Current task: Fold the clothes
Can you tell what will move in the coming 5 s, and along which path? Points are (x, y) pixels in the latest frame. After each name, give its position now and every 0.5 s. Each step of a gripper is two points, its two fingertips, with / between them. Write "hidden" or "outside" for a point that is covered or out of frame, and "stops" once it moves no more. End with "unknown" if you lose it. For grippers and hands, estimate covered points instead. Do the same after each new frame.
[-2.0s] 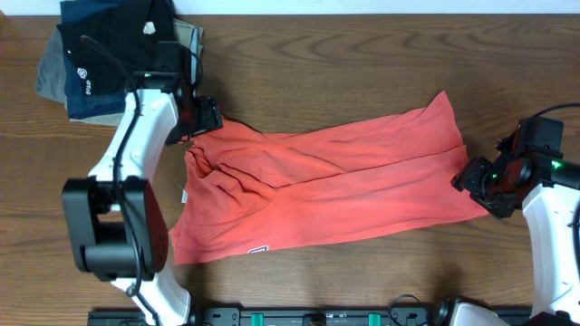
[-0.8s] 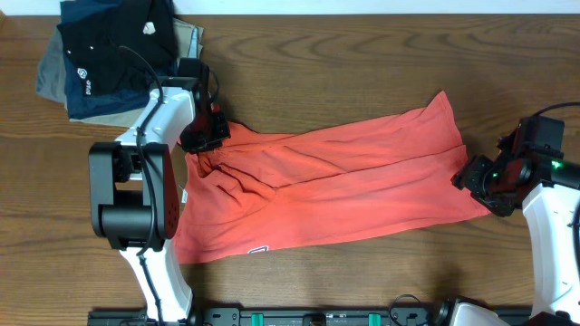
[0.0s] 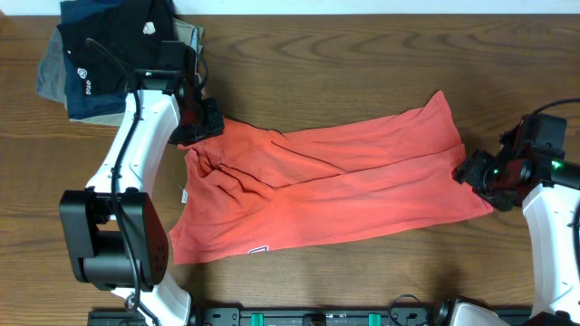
red t-shirt: (326, 183) (326, 183) (326, 183) (326, 183) (326, 183) (326, 183) (326, 183) (326, 187) (326, 194) (325, 198) (324, 199)
robot's left gripper: (202, 133)/(220, 128) (202, 149)/(224, 143) (208, 141)/(219, 137) (211, 137)/(217, 135) (212, 139)/(216, 138) (214, 138)/(215, 138) (206, 128)/(207, 128) (206, 161)/(207, 160) (204, 181)/(205, 180) (205, 210)/(206, 210) (199, 230)/(213, 225)
robot's right gripper: (455, 168)/(480, 186) (464, 113)/(489, 129) (434, 88)/(459, 96) (431, 88)/(456, 95) (428, 94)/(446, 98) (438, 100)/(438, 100) (457, 100)/(457, 100) (473, 109)/(473, 109) (483, 134)/(483, 134) (482, 153)/(482, 153) (478, 172)/(478, 172)

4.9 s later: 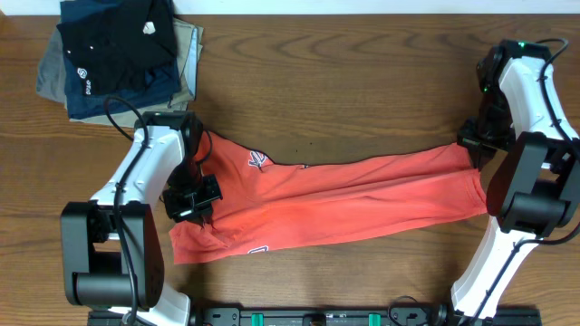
red t-shirt: (324, 199) (324, 199) (324, 199) (324, 200) (332, 201) (335, 201) (335, 201) (334, 201) (333, 202) (327, 201) (309, 201)
robot's left gripper: (206, 222)/(207, 221) (194, 238)/(216, 231) (216, 198)/(217, 197) (204, 230)/(205, 230) (183, 238)/(184, 238) (157, 219)/(188, 201) stops
robot's right gripper: (479, 170)/(479, 170) (461, 167)/(495, 178) (448, 165)/(455, 167) (431, 190)/(437, 191) (455, 193)/(459, 194) (471, 147)/(515, 170) (485, 171)/(515, 196) (467, 181)/(494, 199) (467, 200)/(467, 200) (469, 178)/(469, 178) (408, 177)/(408, 177)

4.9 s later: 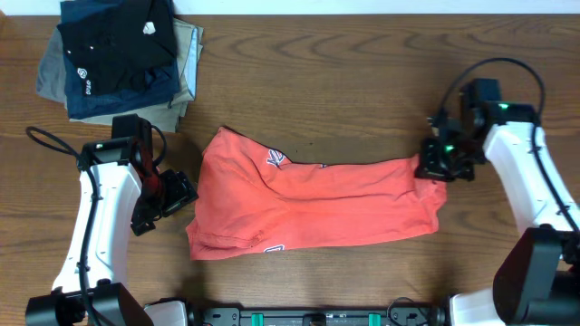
red t-shirt: (312, 201) (300, 203) (296, 203) (296, 203) (296, 203) (296, 203) (295, 202) (295, 202) (295, 202) (292, 202) (287, 201)
robot's left gripper: (155, 218)/(189, 199) (154, 219)/(190, 198) (154, 219)/(190, 198) (154, 220)/(190, 198) (154, 220)/(190, 198) (154, 219)/(190, 198) (152, 216)/(192, 193) (162, 204)/(200, 183) (188, 196)/(222, 180) (207, 199)/(233, 185) (229, 200)/(230, 199)
robot's right gripper: (417, 175)/(417, 175) (378, 185)/(381, 185) (347, 190)/(365, 189) (351, 190)/(380, 190) (366, 184)/(366, 184) (343, 198)/(344, 198) (338, 190)/(357, 191) (417, 153)/(462, 165) (452, 153)/(495, 173) stops

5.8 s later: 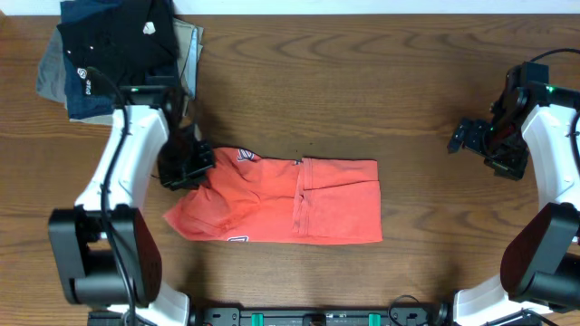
red t-shirt: (279, 199) (292, 200) (306, 200) (319, 201) stops
robot's left gripper: (207, 183)/(208, 183) (279, 180)/(280, 180) (314, 194)/(315, 194) (319, 198)/(320, 198) (322, 186)/(323, 186) (333, 195)/(345, 196) (328, 204)/(344, 206) (250, 167)/(293, 161) (251, 166)/(287, 163) (271, 168)/(284, 168) (284, 168)/(285, 168)

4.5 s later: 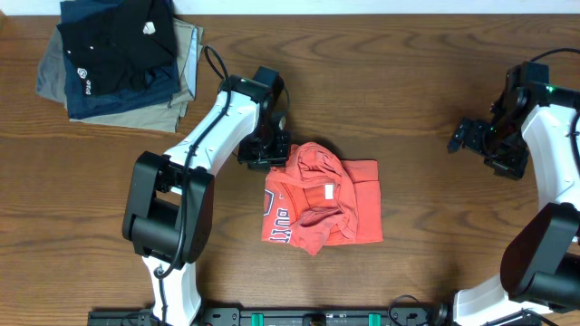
robot's left gripper: (271, 168)/(284, 168) (284, 168)/(285, 168) (315, 167)/(315, 167) (356, 159)/(357, 159) (343, 161)/(379, 164) (327, 173)/(367, 176) (336, 183)/(371, 184) (343, 177)/(373, 177) (351, 174)/(368, 174) (366, 181)/(367, 181) (376, 181)/(377, 181)

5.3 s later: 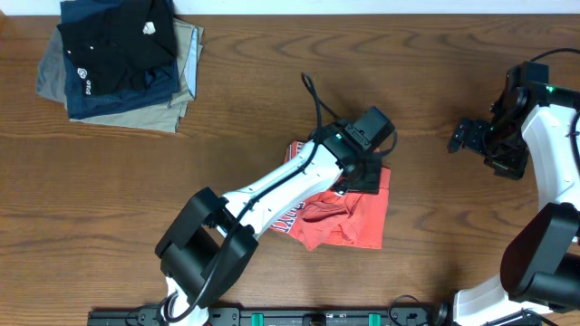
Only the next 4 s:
robot's left gripper: (352, 182)/(375, 185) (333, 167)/(357, 167) (342, 166)/(364, 166) (350, 168)/(359, 168) (359, 169)/(359, 169) (378, 174)/(381, 175) (385, 198)/(402, 202) (368, 191)/(397, 200) (287, 204)/(323, 209)

